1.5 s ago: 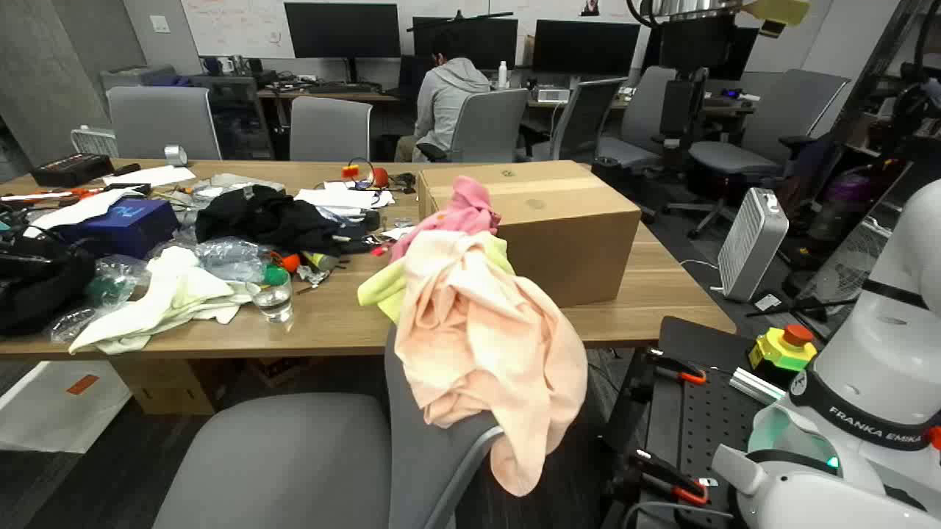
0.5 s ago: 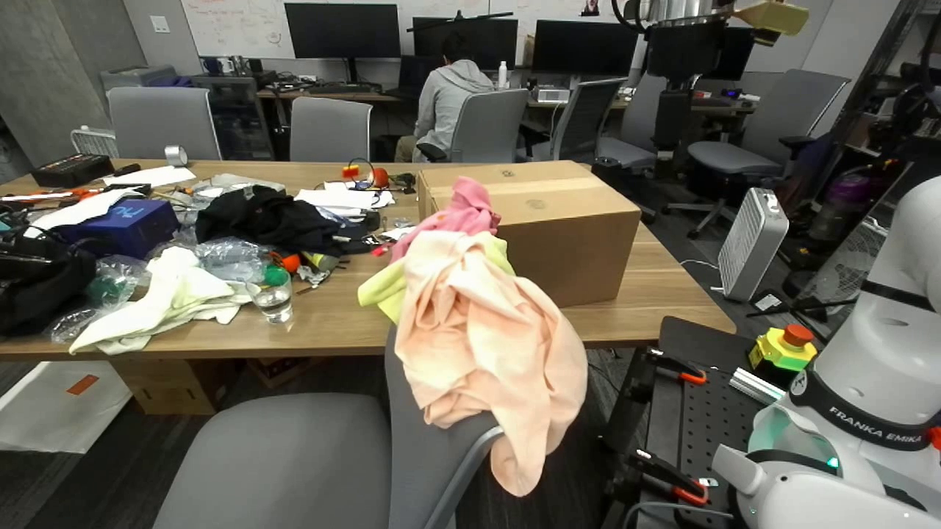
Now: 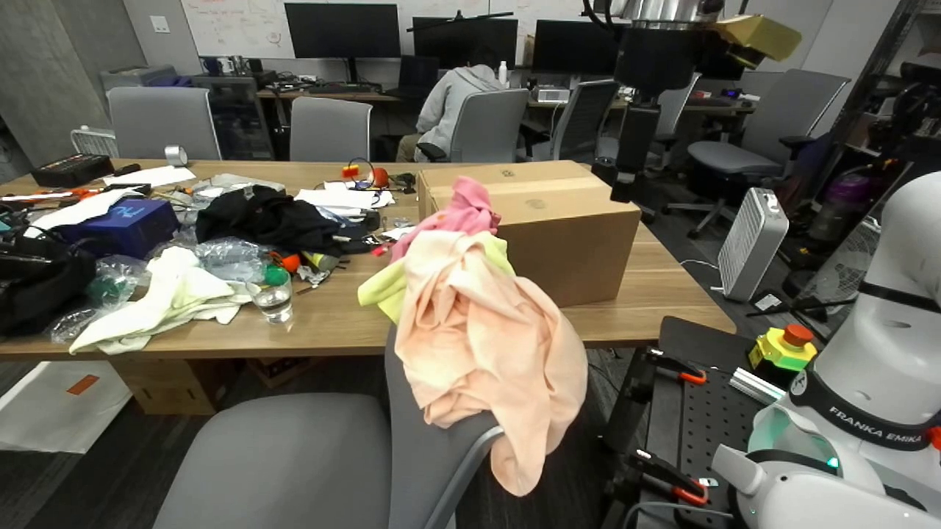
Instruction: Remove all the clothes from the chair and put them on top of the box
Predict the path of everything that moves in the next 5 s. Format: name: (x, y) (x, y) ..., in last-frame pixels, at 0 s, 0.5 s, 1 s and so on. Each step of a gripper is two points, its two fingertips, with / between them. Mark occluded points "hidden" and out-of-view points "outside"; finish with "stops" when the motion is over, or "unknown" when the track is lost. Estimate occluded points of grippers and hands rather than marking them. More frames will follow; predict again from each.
peach shirt: (490, 344) (490, 344) (490, 344) (490, 344) (490, 344) (490, 344) (490, 344) (490, 345) (490, 345) (489, 315) (484, 251)
gripper: (624, 173)/(619, 199) (606, 208)/(590, 237) (615, 248)/(603, 294) (585, 260)/(572, 306) (557, 281)/(542, 332) (563, 317)/(556, 383) (535, 304)/(524, 373) (513, 288)/(500, 359) (519, 312)/(513, 347) (521, 284)/(521, 288) (502, 134)/(501, 137)

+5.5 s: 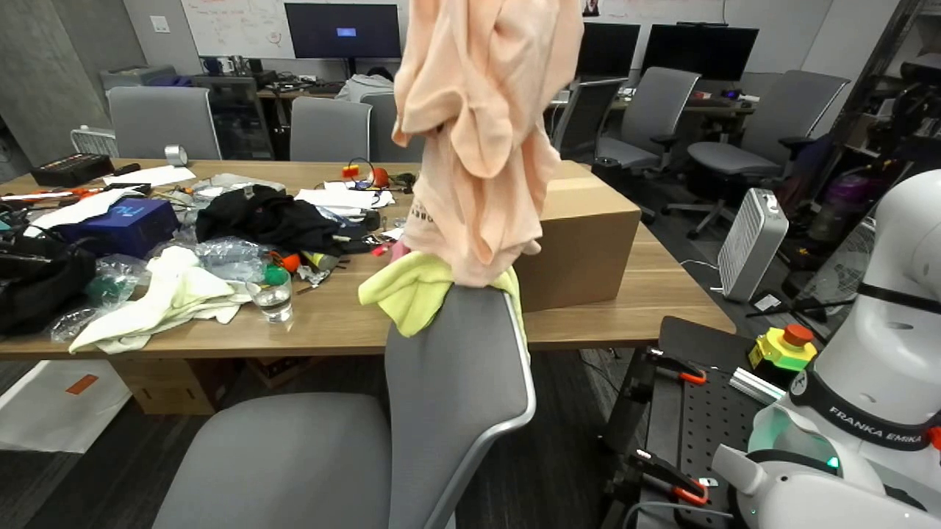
peach shirt: (484, 115) (442, 62) (479, 62) (502, 108) (524, 154) (540, 185) stops
gripper: outside outside outside outside outside outside outside/(517, 22) (563, 55)/(531, 85) (571, 119)/(556, 157) (560, 172)/(552, 215) (533, 206)/(520, 251)

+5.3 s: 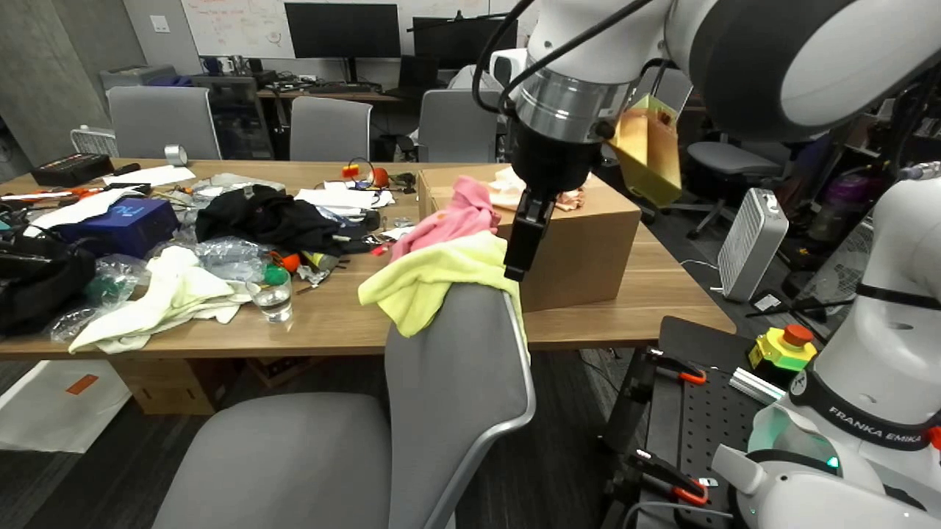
yellow cloth: (440, 279) (440, 279) (440, 279) (440, 279) (440, 279) (440, 279) (439, 271) (437, 259) (435, 247) (405, 140) (439, 81)
gripper: (529, 226)/(514, 274) (511, 241)/(492, 293) (498, 228)/(474, 278) (497, 239)/(470, 288) (487, 235)/(457, 281) (483, 226)/(452, 271) (475, 235)/(453, 265) (460, 241)/(455, 248) (438, 207)/(434, 212) (417, 86)/(411, 91) (451, 22)/(445, 26)

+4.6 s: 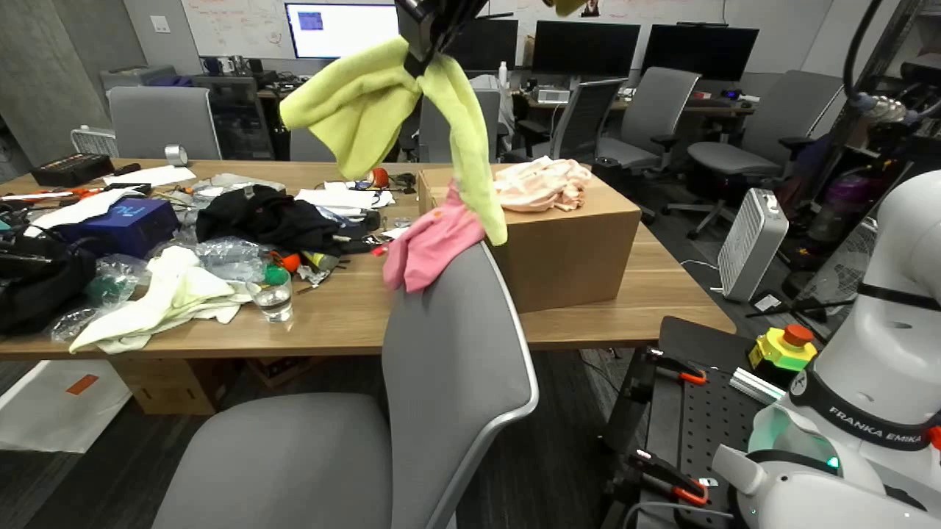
yellow cloth: (400, 118) (448, 72) (502, 48) (536, 39) (541, 109) (537, 195) stops
gripper: (419, 63)/(413, 67) (462, 19)/(455, 22) (515, 7)/(510, 11) outside outside/(534, 7) outside/(513, 18) (535, 26)/(492, 56) (530, 93)/(499, 127) (533, 163)/(520, 208) (511, 183)/(494, 229) (504, 183)/(480, 227)

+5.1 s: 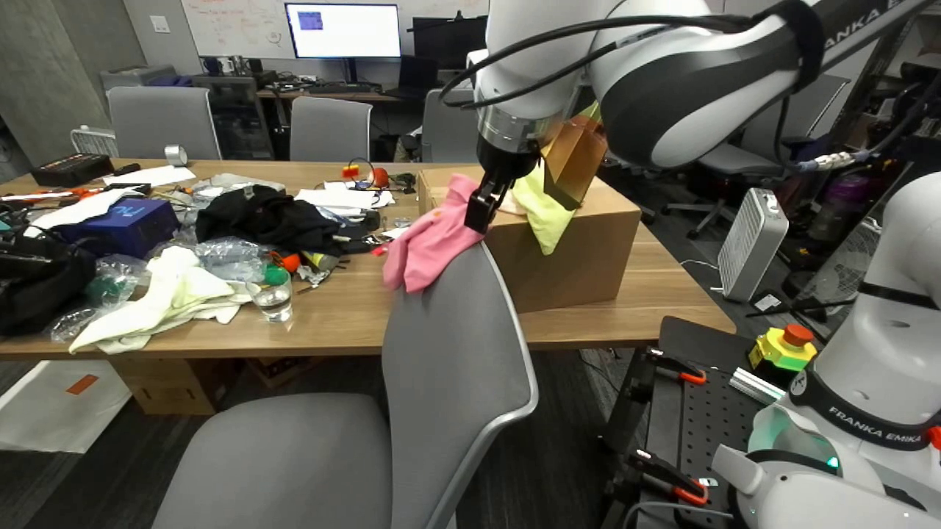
pink cloth: (440, 237) (440, 237) (440, 237) (438, 238) (430, 240) (427, 236) (414, 210) (408, 113) (447, 81) (496, 68) (535, 107)
gripper: (505, 185)/(479, 228) (504, 192)/(474, 232) (499, 197)/(466, 235) (491, 209)/(458, 246) (475, 216)/(454, 239) (463, 222)/(460, 225) (450, 182)/(447, 185) (445, 28)/(441, 30) outside/(483, 1) outside outside

